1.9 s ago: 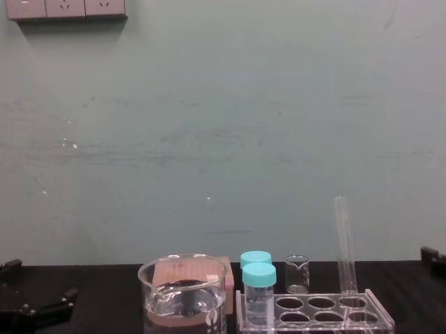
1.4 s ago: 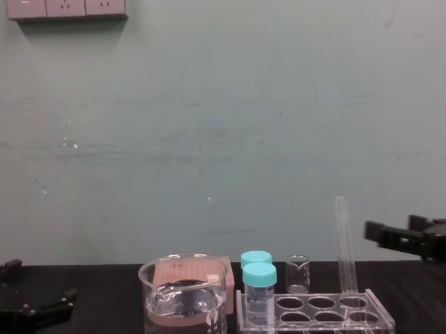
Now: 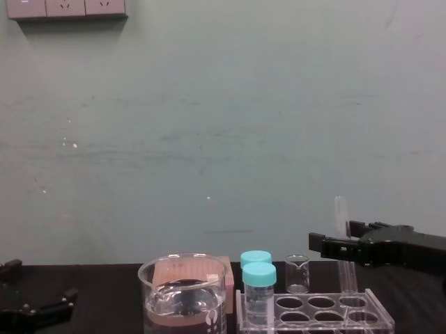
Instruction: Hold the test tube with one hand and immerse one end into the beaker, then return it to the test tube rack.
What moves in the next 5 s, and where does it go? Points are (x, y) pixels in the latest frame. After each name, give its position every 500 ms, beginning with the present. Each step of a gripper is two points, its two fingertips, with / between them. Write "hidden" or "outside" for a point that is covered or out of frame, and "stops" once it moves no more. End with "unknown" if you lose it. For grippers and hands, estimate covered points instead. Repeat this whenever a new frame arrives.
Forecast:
glass test tube: (348, 271) (348, 271) (347, 271) (344, 269) (344, 255) (349, 217) (358, 169) (363, 150) (362, 153) (361, 156) (361, 157)
right gripper: (314, 241)/(351, 228) (318, 239)/(347, 230) (325, 237)/(341, 231) (328, 235)/(338, 231) (328, 218)/(339, 214) (336, 178)/(347, 174) (347, 130)/(360, 127) (353, 110)/(366, 107) (351, 114)/(365, 111) (350, 117)/(363, 114) (350, 118)/(363, 115)

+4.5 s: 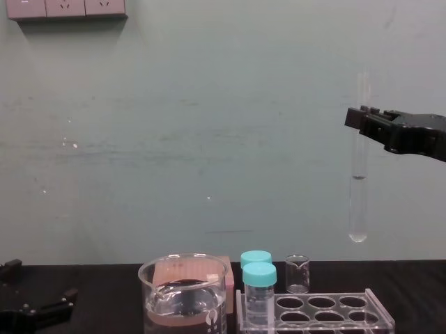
glass test tube: (361, 157) (361, 157) (339, 158) (282, 159) (226, 160) (187, 175) (179, 206) (179, 225) (178, 231) stops
right gripper: (350, 118)/(363, 114) (350, 118)/(363, 115) (327, 119)/(340, 115) (271, 120)/(283, 116) (215, 121)/(227, 117) (176, 134)/(186, 131) (167, 165)/(177, 161) (165, 185)/(175, 180) (164, 191)/(174, 186) stops

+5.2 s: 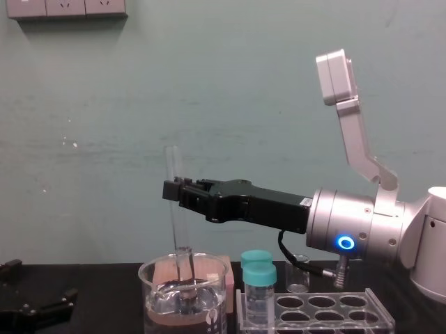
glass test tube: (180, 230) (181, 229) (181, 228) (181, 228) (180, 229) (180, 230) (180, 231) (180, 231) (180, 231) (180, 231) (182, 202)
right gripper: (167, 190)/(177, 185) (168, 189)/(177, 184) (168, 188)/(178, 183) (168, 189)/(177, 184) (168, 191)/(177, 186) (167, 191)/(176, 187) (167, 192)/(177, 187) (167, 192)/(177, 187) (167, 191)/(177, 186) (167, 191)/(176, 186) (169, 162)/(180, 158)

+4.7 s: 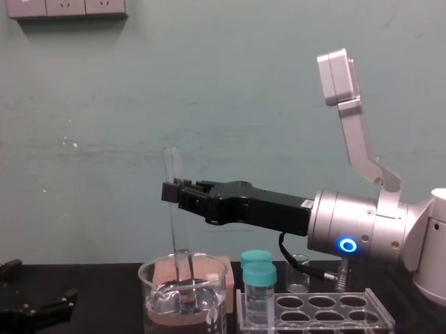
glass test tube: (179, 232) (184, 182) (218, 108) (301, 139) (359, 192) (357, 221) (351, 230) (352, 244) (352, 254) (348, 255) (346, 258)
right gripper: (166, 192)/(176, 187) (171, 143)/(183, 138) (210, 65)/(221, 62) (291, 96)/(303, 92) (346, 149)/(359, 146) (344, 181)/(356, 177) (337, 190)/(348, 185) (337, 205)/(348, 201) (338, 215)/(349, 211) (333, 215)/(344, 211) (331, 218)/(342, 214)

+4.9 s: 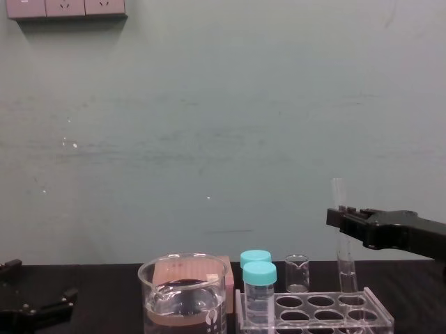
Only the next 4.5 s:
glass test tube: (346, 257) (347, 259) (347, 260) (345, 263) (342, 267) (340, 271) stops
right gripper: (331, 217)/(341, 214) (331, 219)/(342, 216) (332, 222)/(342, 218) (333, 209)/(352, 204) (334, 192)/(364, 186) (354, 182)/(388, 175) (430, 204)/(445, 199) (438, 230)/(445, 222) stops

